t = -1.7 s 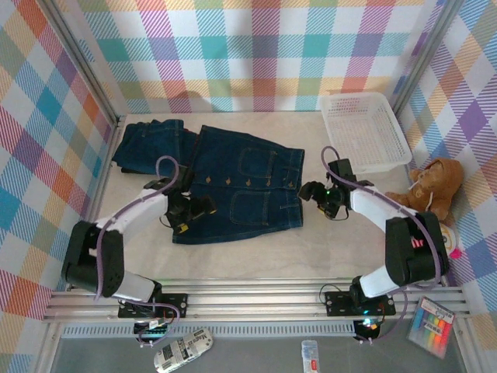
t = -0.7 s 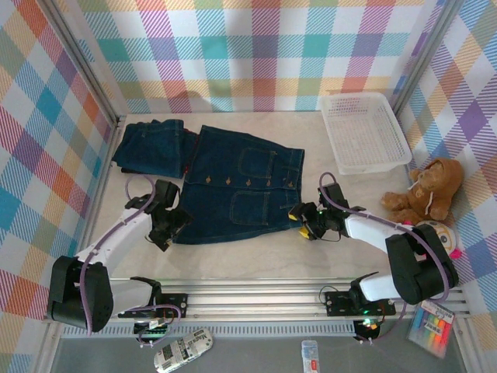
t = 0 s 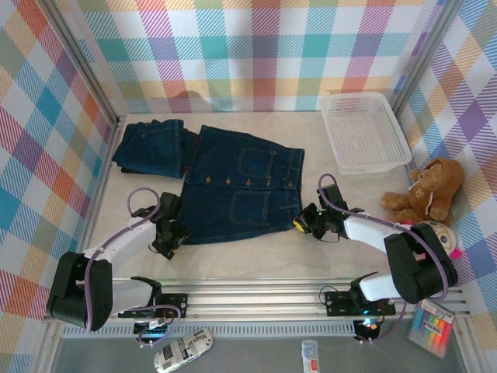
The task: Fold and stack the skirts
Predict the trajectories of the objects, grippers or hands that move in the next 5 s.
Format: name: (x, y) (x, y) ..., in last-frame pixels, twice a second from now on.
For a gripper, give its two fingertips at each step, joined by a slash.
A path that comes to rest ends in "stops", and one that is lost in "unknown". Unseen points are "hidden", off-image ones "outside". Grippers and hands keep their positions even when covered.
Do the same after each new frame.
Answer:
dark blue denim skirt with buttons: (238, 186) (238, 187) (244, 181) (249, 169) (249, 163) (250, 163) (251, 164) (252, 172) (253, 184) (252, 188) (250, 188)
robot's left gripper: (174, 251)/(185, 237) (175, 248)/(179, 244) (175, 230)/(175, 230) (183, 149)/(183, 149) (199, 124)/(199, 124) (199, 123)/(220, 113) (223, 153)/(244, 140) (225, 167)/(243, 153) (218, 188)/(236, 172) (213, 198)/(231, 180) (209, 202)/(229, 185)
robot's right gripper: (295, 223)/(296, 223) (296, 224)/(296, 225) (303, 226)/(303, 226) (314, 179)/(314, 179) (314, 158)/(314, 159) (305, 140)/(318, 160) (277, 143)/(295, 158) (279, 163)/(299, 176) (284, 177)/(304, 189) (258, 156)/(275, 170) (258, 161)/(276, 174)

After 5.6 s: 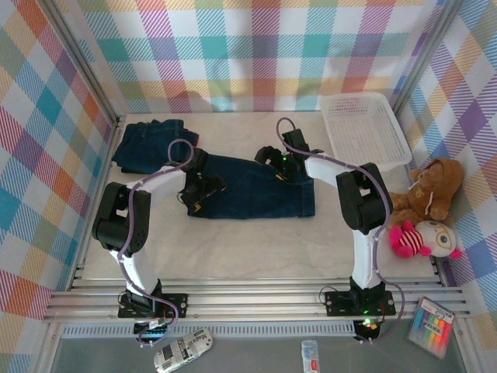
dark blue denim skirt with buttons: (248, 190) (248, 190) (248, 190) (248, 190) (252, 190) (257, 191) (263, 192) (259, 192) (247, 191) (242, 192) (241, 193)
robot's left gripper: (200, 206)/(220, 190) (205, 180)/(228, 166) (246, 200)/(270, 191) (246, 206)/(270, 198) (237, 201)/(262, 191) (199, 192)/(222, 181) (208, 195)/(216, 192) (215, 196)/(215, 196) stops
robot's right gripper: (258, 160)/(276, 174) (287, 155)/(305, 171) (307, 196)/(322, 213) (299, 200)/(311, 217) (308, 206)/(309, 208) (321, 206)/(322, 208) (323, 206)/(324, 207) (318, 193)/(320, 194) (246, 173)/(248, 172) (233, 195)/(234, 194) (231, 201)/(233, 199)

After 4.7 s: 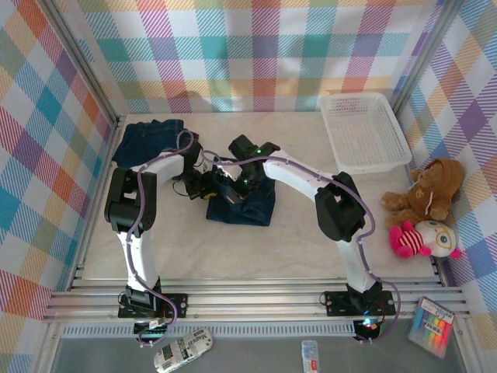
robot's left gripper: (213, 196)/(213, 196) (211, 196)/(213, 195) (195, 181)/(200, 178) (233, 206)/(238, 203) (222, 201)/(227, 199) (208, 186)/(224, 180) (193, 199)/(214, 185) (194, 202)/(215, 188) (197, 180)/(213, 172) (200, 184)/(207, 180) (201, 183)/(207, 180)
robot's right gripper: (232, 200)/(233, 199) (225, 204)/(231, 200) (260, 162)/(261, 161) (253, 172)/(254, 172) (263, 212)/(264, 213) (264, 187)/(283, 195) (251, 183)/(269, 186) (246, 181)/(250, 181) (237, 170)/(237, 170) (240, 180)/(251, 180) (244, 194)/(252, 195)

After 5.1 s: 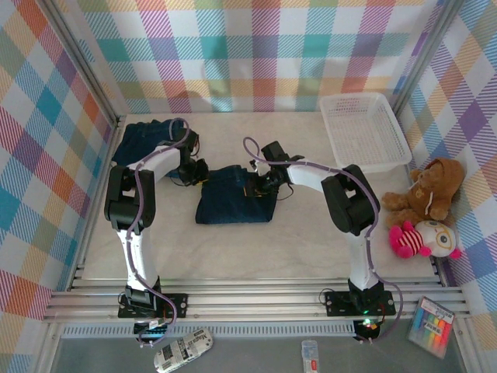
dark blue denim skirt with buttons: (236, 196) (239, 201) (241, 204) stops
robot's left gripper: (203, 181)/(205, 180) (206, 170)/(207, 169) (222, 181)/(222, 181) (203, 173)/(225, 165) (217, 186)/(234, 168) (211, 197)/(229, 180) (224, 179)/(243, 164) (222, 182)/(243, 169) (201, 188)/(218, 182) (208, 203)/(221, 199) (209, 203)/(220, 199)
robot's right gripper: (245, 194)/(249, 195) (250, 194)/(250, 194) (260, 211)/(260, 211) (263, 207)/(273, 208) (255, 185)/(255, 185) (259, 190)/(260, 190) (242, 202)/(254, 207) (240, 202)/(259, 212) stops

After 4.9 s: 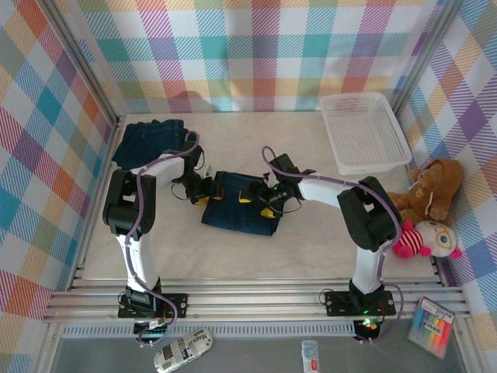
dark blue denim skirt with buttons: (242, 204) (243, 203) (246, 202) (236, 189) (213, 167) (182, 136) (168, 136) (159, 142) (154, 146) stops
robot's left gripper: (209, 202)/(221, 199) (211, 202)/(217, 201) (219, 196)/(219, 196) (208, 171)/(208, 171) (192, 139)/(192, 139) (167, 111)/(167, 111) (138, 122)/(138, 122) (121, 144)/(123, 144) (89, 150)/(113, 132) (129, 221)/(151, 202) (145, 195)/(171, 186)
robot's right gripper: (243, 201)/(262, 213) (243, 201)/(262, 213) (245, 201)/(265, 213) (266, 192)/(287, 205) (281, 183)/(303, 196) (285, 183)/(306, 197) (286, 185)/(308, 199) (292, 184)/(314, 198) (331, 172)/(358, 184) (342, 189)/(368, 196) (322, 181)/(346, 179)

